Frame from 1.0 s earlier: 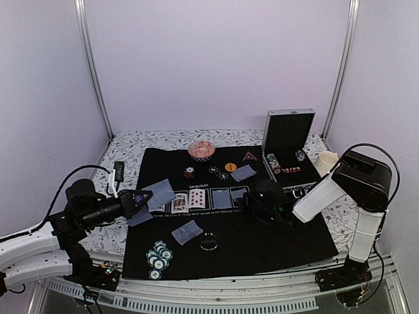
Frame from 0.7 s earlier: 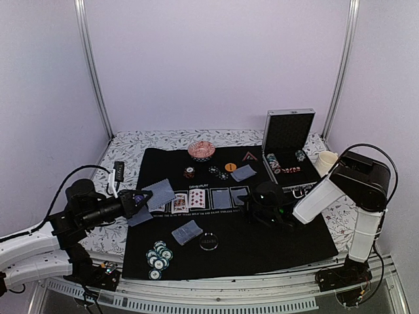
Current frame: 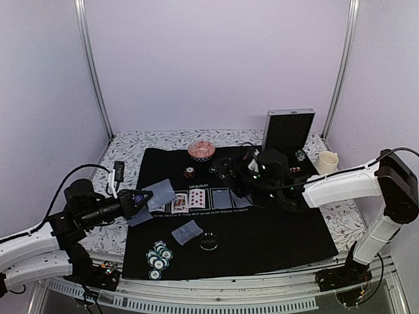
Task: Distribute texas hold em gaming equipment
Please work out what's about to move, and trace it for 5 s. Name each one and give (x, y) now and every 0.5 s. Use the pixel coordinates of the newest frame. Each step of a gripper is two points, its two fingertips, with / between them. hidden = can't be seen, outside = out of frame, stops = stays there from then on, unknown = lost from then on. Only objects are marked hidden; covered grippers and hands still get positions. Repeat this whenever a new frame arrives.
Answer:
blue-backed deck of cards: (158, 194) (153, 186) (160, 190) (180, 209) (183, 227) (184, 229) (183, 232) (174, 237) stops
left gripper: (153, 193)/(150, 197) (145, 186)/(143, 190) (147, 189)/(145, 194) (146, 190)/(142, 203) (145, 190)/(142, 202) (146, 190)/(142, 202) (147, 192)/(144, 203) (148, 193)/(144, 204) (149, 198)/(145, 208) (150, 216)/(148, 221) (154, 231)/(152, 235)
right gripper: (215, 163)/(226, 181) (155, 177)/(159, 181) (168, 193)/(172, 197) (187, 211)/(190, 214) (189, 227)/(193, 229) (191, 230)/(195, 232) (193, 230)/(198, 231) (191, 223)/(201, 224) (191, 222)/(201, 221) (186, 225)/(195, 225) (183, 228)/(191, 228)

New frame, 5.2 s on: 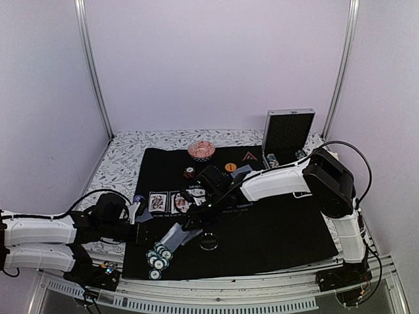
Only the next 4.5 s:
blue-backed deck of cards: (174, 237) (175, 238) (181, 236) (186, 229) stops
left gripper: (156, 235)/(154, 239) (158, 236)/(156, 240) (157, 227)/(155, 232) (156, 226)/(154, 230) (156, 225)/(154, 229) (156, 219)/(154, 222) (149, 179)/(147, 190) (115, 149)/(121, 165) (119, 164)/(111, 165) (113, 164)/(105, 166)
right gripper: (183, 228)/(190, 229) (183, 231)/(189, 231) (188, 229)/(193, 230) (194, 220)/(198, 222) (194, 218)/(199, 220) (195, 204)/(204, 207) (247, 161)/(252, 169) (315, 171)/(317, 187) (314, 170)/(315, 186) (313, 167)/(314, 183)

